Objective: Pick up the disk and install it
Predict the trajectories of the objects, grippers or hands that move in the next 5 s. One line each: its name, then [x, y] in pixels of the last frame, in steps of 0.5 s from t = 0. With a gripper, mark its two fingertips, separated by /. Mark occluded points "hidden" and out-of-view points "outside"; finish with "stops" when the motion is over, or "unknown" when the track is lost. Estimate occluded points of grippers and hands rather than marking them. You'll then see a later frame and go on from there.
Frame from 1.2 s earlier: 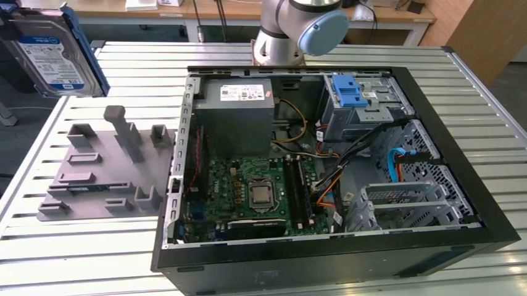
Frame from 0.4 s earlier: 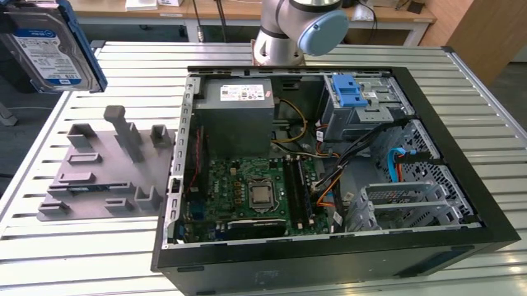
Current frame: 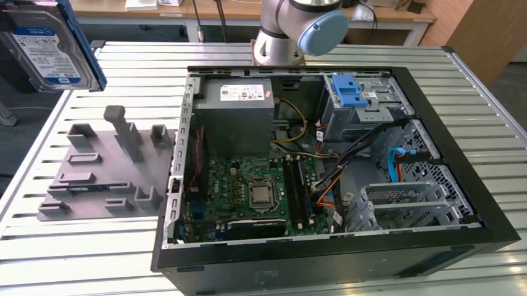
hard drive in blue caddy: [49, 46] [49, 45] [48, 45] [48, 43] [46, 40] [44, 37] [43, 35] [42, 32] [41, 30] [39, 27] [36, 22]
robot gripper: [4, 27]/[10, 21] [4, 27]/[9, 21] [3, 25]/[9, 20] [2, 23]/[8, 17] [1, 19]/[6, 14] [0, 17]/[5, 12] outside outside outside outside outside

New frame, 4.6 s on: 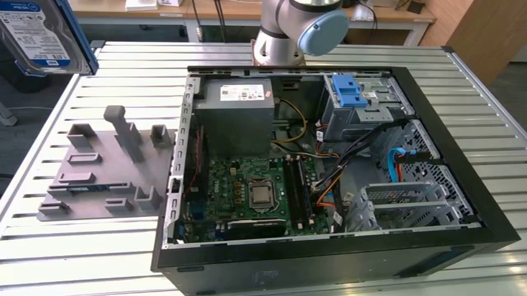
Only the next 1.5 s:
hard drive in blue caddy: [39, 26] [36, 21] [33, 16] [30, 10]

